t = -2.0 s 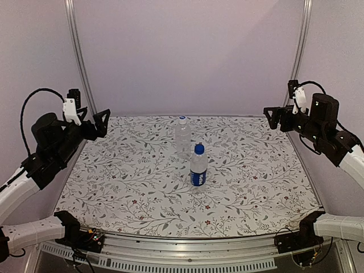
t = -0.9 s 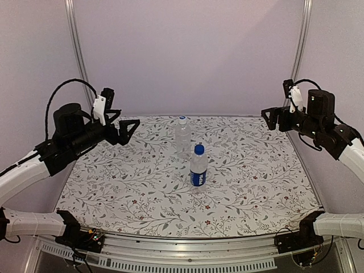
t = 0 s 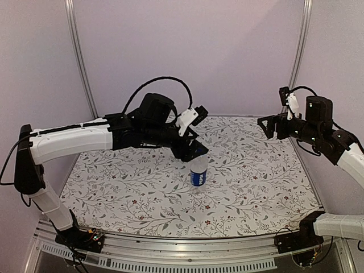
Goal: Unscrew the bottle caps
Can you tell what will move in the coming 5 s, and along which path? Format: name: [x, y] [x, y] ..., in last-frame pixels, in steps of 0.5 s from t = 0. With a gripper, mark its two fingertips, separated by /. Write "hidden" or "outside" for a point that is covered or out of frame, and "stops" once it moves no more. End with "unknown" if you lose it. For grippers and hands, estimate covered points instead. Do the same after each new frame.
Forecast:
clear Pepsi bottle with blue label: [198, 169] [198, 169] [197, 168] [200, 142] [203, 146] [204, 148] [203, 147] [203, 152] [203, 150] [205, 149] [204, 153]
blue bottle cap: [200, 149] [200, 149] [197, 147] [182, 116] [185, 119] [186, 121] [186, 121] [190, 125] [195, 119] [199, 118] [198, 123]
robot's left gripper: [197, 138]/[207, 152] [201, 148]/[206, 157] [199, 147]/[202, 152] [184, 115]/[187, 120] [188, 118]/[190, 122] [190, 121]/[192, 126] [190, 122]/[192, 126] [189, 113]/[194, 129] [196, 102]/[198, 118] [201, 110]/[200, 120] [202, 111]/[200, 118]
robot's right gripper: [258, 121]/[277, 116] [257, 122]/[276, 117] [251, 124]/[268, 119] [221, 147]/[228, 129] [201, 159]/[205, 138] [195, 157]/[198, 142] [194, 155]/[196, 145] [194, 161]/[195, 151] [195, 156]/[195, 148] [197, 155]/[196, 147] [196, 159]/[195, 151]

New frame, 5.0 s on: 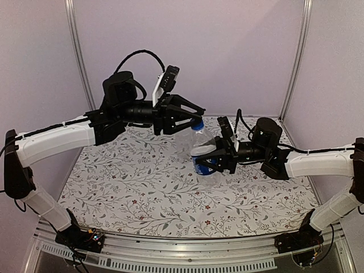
clear Pepsi bottle with blue label: [204, 153] [204, 153] [204, 146] [205, 137] [204, 143] [203, 151] [202, 157] [202, 156] [203, 149] [203, 139] [203, 144]
blue bottle cap: [197, 123] [197, 122] [199, 114] [199, 106] [196, 113] [195, 122] [193, 126] [194, 126] [194, 118] [195, 109] [194, 115]
robot's left gripper: [202, 111]/[200, 119] [204, 116]/[202, 121] [204, 112]/[205, 116] [200, 100]/[206, 101] [198, 102]/[211, 109] [201, 105]/[199, 119] [203, 113]/[197, 125] [202, 118]/[198, 125] [201, 114]/[200, 119] [200, 95]/[205, 97] [199, 94]/[205, 96]
robot's right gripper: [196, 160]/[195, 151] [196, 160]/[195, 152] [196, 154]/[196, 147] [197, 139]/[200, 133] [195, 146]/[197, 139] [195, 159]/[193, 151] [197, 165]/[192, 158] [197, 165]/[192, 157] [195, 158]/[192, 150] [194, 135]/[197, 128] [197, 132]/[202, 125]

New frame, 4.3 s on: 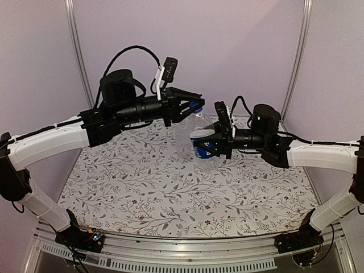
clear Pepsi bottle with blue label: [203, 138] [203, 142] [202, 147] [202, 151] [202, 155] [201, 157] [200, 151] [201, 137] [203, 139] [204, 145] [203, 151]
blue bottle cap: [196, 107] [194, 113] [193, 118] [192, 123] [192, 125] [191, 127] [191, 121] [193, 109] [196, 111] [197, 118] [196, 123]
robot's left gripper: [201, 100]/[204, 103] [199, 93]/[205, 95] [198, 96]/[210, 102] [198, 101]/[199, 116] [200, 114]/[194, 127] [201, 120]/[197, 129] [199, 117]/[198, 124] [197, 100]/[203, 103] [198, 103]/[205, 106] [192, 96]/[211, 110] [194, 101]/[199, 122]
robot's right gripper: [194, 142]/[195, 135] [196, 131]/[201, 125] [194, 138]/[198, 130] [195, 161]/[192, 150] [196, 166]/[190, 156] [196, 167]/[190, 157] [194, 160]/[190, 151] [191, 140]/[194, 131] [195, 142]/[199, 133] [196, 151]/[197, 141] [196, 162]/[193, 151]

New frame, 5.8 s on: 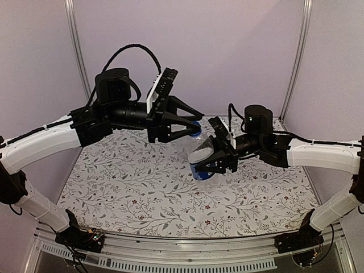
clear Pepsi bottle with blue label: [202, 157] [201, 156] [199, 147] [201, 142] [203, 145] [203, 155] [203, 158] [203, 159] [201, 149] [202, 143] [202, 146]
blue bottle cap: [194, 128] [194, 127] [189, 118] [190, 113] [191, 117] [191, 127] [190, 130] [190, 130] [190, 121] [190, 116] [189, 119]
robot's left gripper: [201, 117]/[199, 128] [201, 121]/[200, 128] [194, 110]/[196, 115] [189, 101]/[195, 103] [186, 95]/[199, 107] [192, 108]/[188, 129] [195, 122]/[190, 134] [194, 124]/[191, 131] [193, 111]/[197, 116] [189, 110]/[195, 112] [187, 107]/[199, 113]
robot's right gripper: [196, 168]/[191, 158] [196, 168]/[191, 158] [191, 153]/[192, 143] [194, 142]/[198, 133] [195, 153]/[195, 143] [198, 167]/[193, 157] [198, 169]/[192, 159] [197, 169]/[191, 160] [192, 152]/[193, 143] [195, 149]/[198, 141] [195, 150]/[197, 142]

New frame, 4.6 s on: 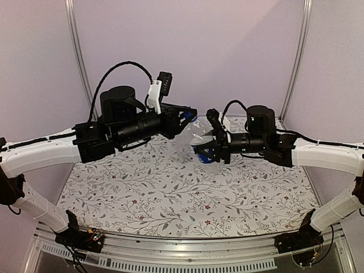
clear Pepsi bottle with blue label: [203, 143] [202, 147] [202, 152] [202, 155] [202, 156] [202, 152] [202, 146] [202, 142] [202, 151] [202, 157] [202, 157]
blue bottle cap: [190, 116] [189, 119] [190, 123] [191, 126] [191, 126] [189, 122] [187, 117] [185, 114] [186, 123] [187, 129] [186, 129]
robot's left gripper: [189, 110]/[194, 112] [186, 105]/[200, 113] [188, 104]/[192, 124] [195, 112]/[192, 129] [198, 120]/[195, 130] [193, 115]/[194, 121] [184, 107]/[189, 108] [180, 98]/[192, 105] [180, 101]/[182, 118] [190, 115]/[183, 130] [190, 118]/[186, 128]
robot's right gripper: [195, 149]/[198, 140] [194, 151]/[196, 142] [196, 162]/[193, 152] [196, 166]/[191, 156] [197, 166]/[191, 157] [193, 158]/[191, 149] [192, 147]/[194, 139] [193, 147]/[195, 139] [195, 161]/[193, 152] [197, 167]/[193, 158] [197, 167]/[192, 158]

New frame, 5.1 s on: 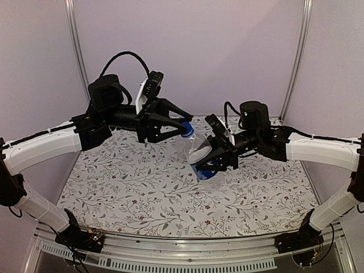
clear Pepsi bottle with blue label: [202, 157] [201, 157] [200, 152] [203, 140] [203, 139] [203, 143] [203, 150] [203, 154] [203, 154] [202, 150] [201, 139]
blue bottle cap: [186, 129] [185, 129] [185, 125] [191, 110] [191, 110] [191, 113] [192, 120] [192, 124] [193, 124] [190, 120] [189, 110]
robot's left gripper: [191, 118]/[186, 129] [193, 121]/[189, 132] [193, 118]/[191, 125] [194, 102]/[198, 106] [193, 101]/[199, 104] [186, 97]/[199, 109] [188, 105]/[187, 122] [196, 114]/[191, 130] [197, 117]/[193, 127] [194, 115]/[193, 121] [187, 103]/[192, 105]
robot's right gripper: [197, 167]/[192, 158] [196, 167]/[191, 158] [193, 161]/[191, 152] [195, 145]/[197, 137] [195, 143]/[197, 135] [195, 147]/[196, 139] [197, 161]/[194, 153] [198, 164]/[194, 155] [198, 164]/[194, 155] [195, 159]/[193, 151] [193, 142]/[196, 135]

